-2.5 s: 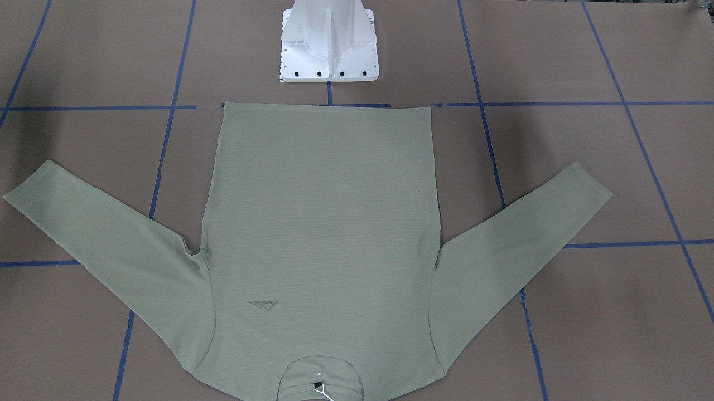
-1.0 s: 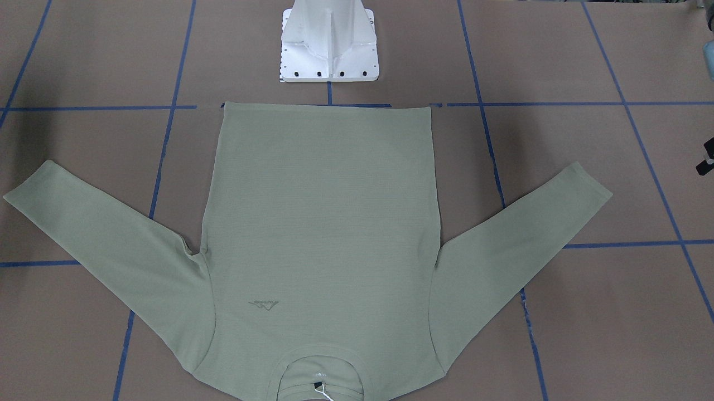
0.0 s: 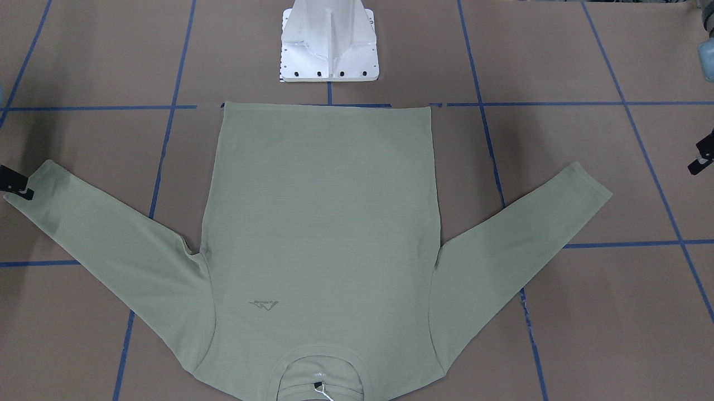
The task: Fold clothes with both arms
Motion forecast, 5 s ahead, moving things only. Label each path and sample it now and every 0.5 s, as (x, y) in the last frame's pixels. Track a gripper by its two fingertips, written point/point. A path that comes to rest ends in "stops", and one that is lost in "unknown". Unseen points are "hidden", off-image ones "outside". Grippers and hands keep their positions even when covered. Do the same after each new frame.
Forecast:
green long-sleeve shirt: (320, 254) (320, 254) (320, 254) (321, 254) (323, 255) (324, 255) (332, 255) (341, 255) (349, 255) stops
robot's left gripper: outside/(691, 173) outside/(691, 173) outside/(692, 173) outside/(692, 173) outside/(692, 173) outside/(692, 172) outside/(692, 172) outside/(692, 171) outside/(692, 171) outside/(691, 172) outside/(674, 174)
robot's right gripper: (32, 197)/outside (31, 194)/outside (26, 193)/outside (23, 196)/(3, 196) (16, 199)/(15, 199) (40, 195)/(39, 195) (163, 220)/(162, 220) (329, 239)/(328, 239) (409, 232)/(408, 232) (430, 234)/(428, 234) (459, 233)/(426, 230)

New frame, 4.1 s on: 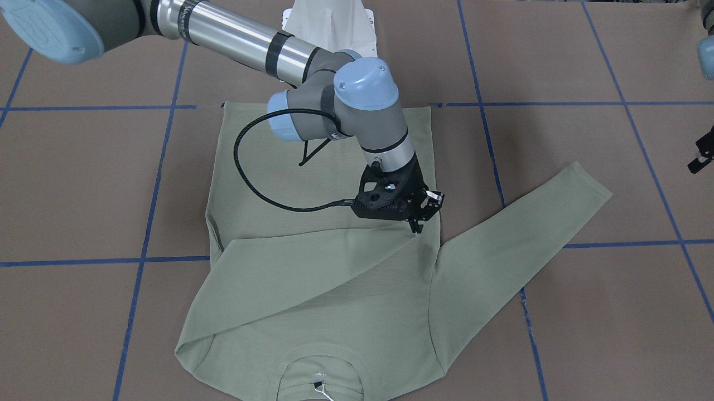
green long-sleeve shirt: (351, 255) (351, 255) (351, 255) (351, 255) (351, 255) (351, 255) (351, 255) (351, 255) (351, 255) (345, 256) (336, 257)
robot's left gripper: outside/(692, 171) outside/(690, 172) (707, 189)/(666, 175) (663, 193)/(628, 183) (648, 196)/(616, 189) (628, 199)/(600, 192) (618, 198)/(596, 192) (615, 196)/(598, 193) (607, 195)/(604, 194) (593, 193)/(593, 193) (520, 208)/(519, 208)
robot's right gripper: (419, 231)/(417, 231) (433, 236)/(430, 236) (460, 228)/(421, 225) (377, 212)/(336, 207) (264, 204)/(225, 200) (202, 215)/(164, 208) (182, 216)/(144, 210) (182, 212)/(144, 206) (182, 209)/(144, 203) (175, 209)/(136, 203) (137, 218)/(96, 213)

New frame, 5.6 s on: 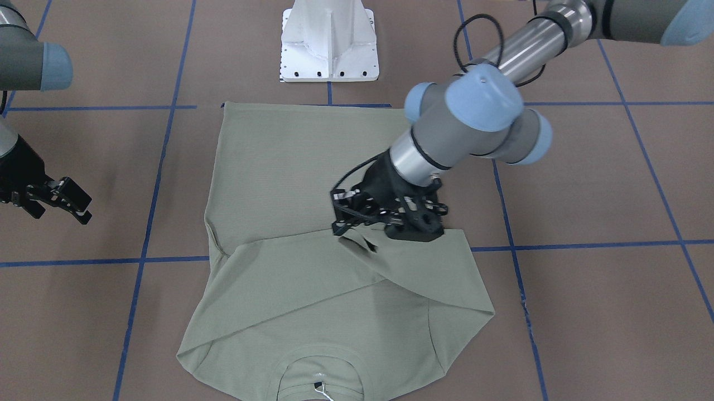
robot's left gripper: (337, 231)/(336, 231) (235, 221)/(234, 221) (210, 214)/(210, 214) (198, 210)/(195, 210) (214, 198)/(180, 189) (291, 177)/(253, 166) (361, 163)/(326, 150) (367, 163)/(331, 150) stops
robot's right gripper: (88, 220)/(44, 215) (81, 219)/(38, 214) (73, 216)/(31, 211) (71, 214)/(29, 209) (80, 212)/(39, 207) (168, 175)/(134, 171) (238, 129)/(206, 125) (247, 111)/(222, 104) (243, 110)/(225, 103) (241, 110)/(224, 103) (234, 110)/(224, 106)

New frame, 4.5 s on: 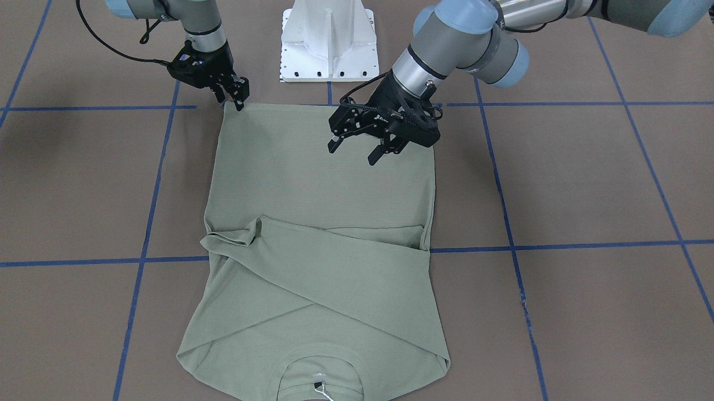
robot's left gripper: (368, 163)/(331, 151) (368, 163)/(331, 151) (371, 161)/(335, 151) (412, 147)/(379, 141) (431, 118)/(403, 120) (435, 113)/(408, 117) (434, 113)/(409, 118) (433, 114)/(411, 118) (427, 115)/(414, 118) (422, 113)/(417, 114) (423, 107)/(414, 109)
robot's right gripper: (241, 110)/(224, 103) (233, 110)/(224, 106) (223, 107)/(222, 107) (229, 99)/(228, 99) stops

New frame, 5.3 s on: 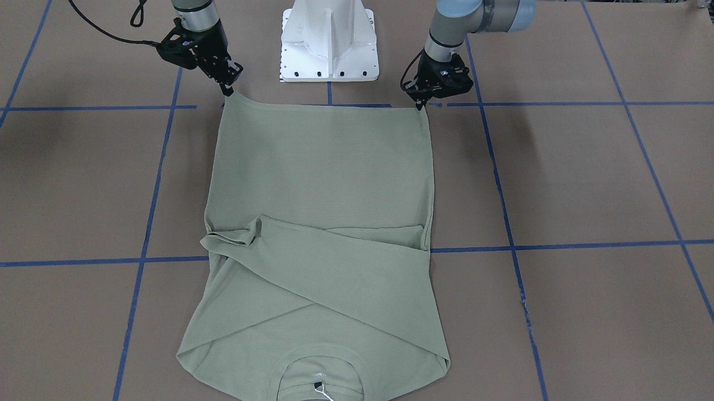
green long-sleeve shirt: (319, 256) (319, 246) (319, 219) (322, 238) (323, 253) (324, 260) (325, 267) stops
robot's left gripper: (419, 108)/(418, 108) (409, 82)/(408, 82) (404, 44)/(404, 44) (417, 96)/(416, 96) (456, 189)/(455, 189) (462, 257)/(461, 257) (460, 284)/(460, 284) (468, 286)/(456, 288) (460, 280)/(446, 282) (447, 269)/(433, 270) (448, 269)/(434, 270)
robot's right gripper: (230, 96)/(230, 95) (226, 90)/(226, 90) (215, 62)/(214, 61) (205, 104)/(205, 104) (181, 200)/(181, 199) (183, 269)/(182, 269) (191, 295)/(190, 294) (203, 302)/(193, 298) (199, 256)/(184, 249) (208, 216)/(195, 208) (217, 216)/(204, 205)

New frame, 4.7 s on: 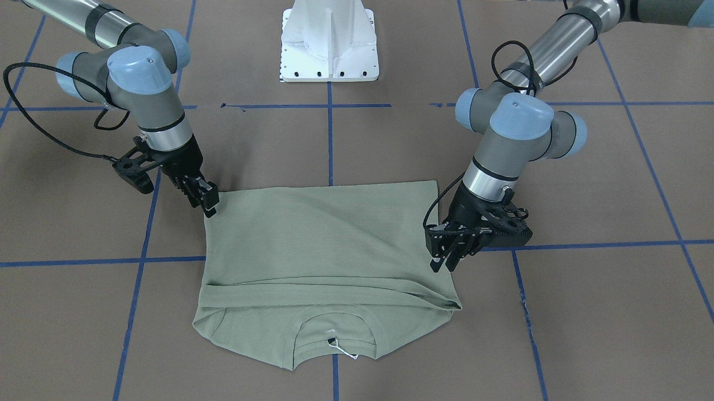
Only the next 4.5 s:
green long-sleeve shirt: (326, 270) (326, 270) (326, 270) (323, 265) (320, 260) (317, 255) (291, 214) (266, 172) (257, 150) (257, 150)
robot's left gripper: (448, 269)/(433, 270) (448, 269)/(434, 270) (449, 269)/(434, 270) (449, 269)/(435, 270) (451, 270)/(437, 271) (446, 267)/(432, 268) (421, 235)/(408, 236) (396, 184)/(381, 182) (393, 132)/(363, 128) (392, 128)/(362, 131)
robot's right gripper: (212, 215)/(198, 206) (217, 216)/(204, 205) (214, 212)/(201, 202) (216, 208)/(205, 199) (210, 201)/(209, 201) (207, 170)/(207, 170) (220, 107)/(220, 107) (214, 44)/(214, 44) (220, 31)/(212, 27) (225, 78)/(200, 63)

